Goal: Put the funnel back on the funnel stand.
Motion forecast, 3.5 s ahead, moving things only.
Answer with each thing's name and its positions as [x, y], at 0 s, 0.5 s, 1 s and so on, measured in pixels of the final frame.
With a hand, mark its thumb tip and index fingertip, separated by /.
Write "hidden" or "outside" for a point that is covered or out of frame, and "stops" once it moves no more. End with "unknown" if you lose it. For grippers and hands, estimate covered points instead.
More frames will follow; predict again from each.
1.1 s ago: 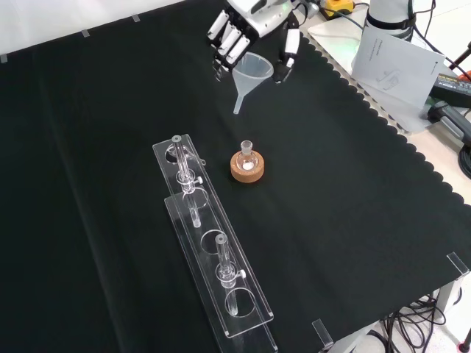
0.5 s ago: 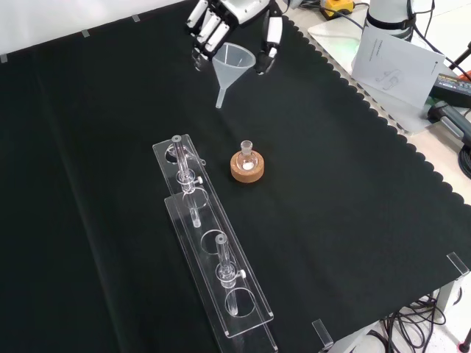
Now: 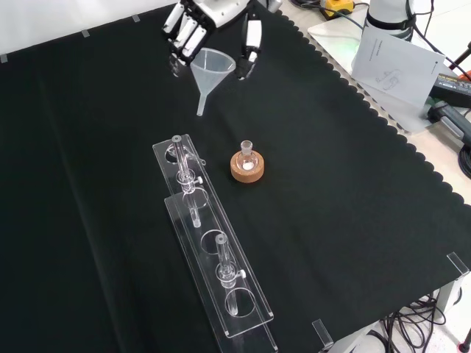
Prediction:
translucent plastic funnel: [210, 73] [200, 84] [190, 96] [183, 104] [179, 110] [177, 119] [175, 130] [173, 140]
white and black robot hand: [241, 76]/[185, 66] [231, 87]/[174, 79] [221, 98]/[164, 93] [215, 106]/[157, 103] [211, 112]/[151, 111] [214, 117]/[152, 119] [219, 122]/[154, 127] [225, 127]/[156, 134]

